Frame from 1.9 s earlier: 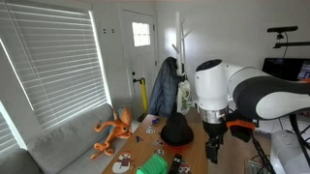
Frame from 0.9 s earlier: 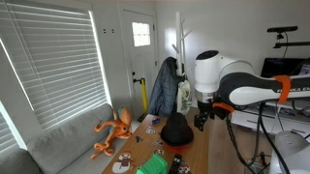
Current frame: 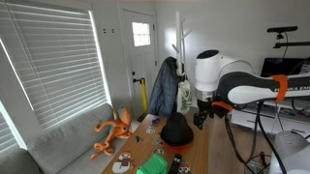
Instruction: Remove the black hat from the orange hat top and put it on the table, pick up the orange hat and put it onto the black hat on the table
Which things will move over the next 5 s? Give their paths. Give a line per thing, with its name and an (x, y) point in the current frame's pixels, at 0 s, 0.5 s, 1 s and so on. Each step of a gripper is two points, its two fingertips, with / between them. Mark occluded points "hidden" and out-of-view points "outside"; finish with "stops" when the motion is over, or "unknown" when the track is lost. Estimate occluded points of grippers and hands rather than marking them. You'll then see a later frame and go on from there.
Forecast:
black hat: (177, 130) (177, 130) (177, 130) (177, 130) (177, 130) (177, 130) (176, 130) (175, 131) (177, 130) (184, 128) (183, 120)
shiny orange hat: (177, 134) (177, 134) (177, 134) (177, 134) (177, 134) (177, 134) (176, 134) (175, 135) (177, 135) (183, 134) (186, 134)
gripper: (211, 117)/(200, 128) (208, 116)/(196, 123) (203, 115)/(191, 120) (197, 116)/(185, 119) (193, 118)/(183, 120) (189, 119)/(181, 120) (186, 121)/(179, 121) (183, 122)/(182, 122) (183, 121)/(182, 121) (187, 117)/(186, 117) (185, 109)/(184, 109)

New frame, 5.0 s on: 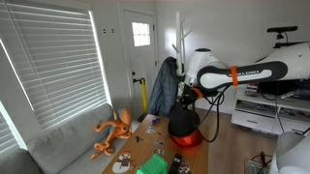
black hat: (183, 120) (172, 121) (160, 121) (158, 126) (157, 132) (156, 138) stops
gripper: (185, 109)/(184, 109) (176, 102)/(176, 102) (162, 109)/(162, 109) (155, 119)/(155, 119) (158, 120)/(153, 119) (180, 114)/(168, 116) (189, 114)/(177, 117) (189, 113)/(180, 117) (194, 114)/(188, 119) (198, 117)/(193, 121) (198, 119)/(193, 123)

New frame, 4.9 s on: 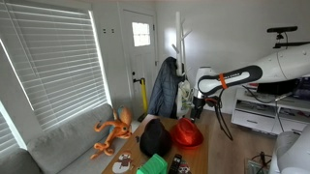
shiny orange hat: (186, 133) (186, 133) (187, 133) (188, 130) (185, 121) (175, 113) (163, 114) (155, 121) (154, 127) (155, 131) (155, 132)
gripper: (198, 119)/(193, 123) (196, 119)/(191, 123) (193, 123)/(191, 124) (191, 121)/(191, 121) (190, 111)/(189, 111) (181, 101)/(180, 102) (168, 105)/(168, 105) (160, 111)/(159, 111) (158, 118)/(157, 118) (159, 120)/(158, 120) (161, 122)/(159, 122)

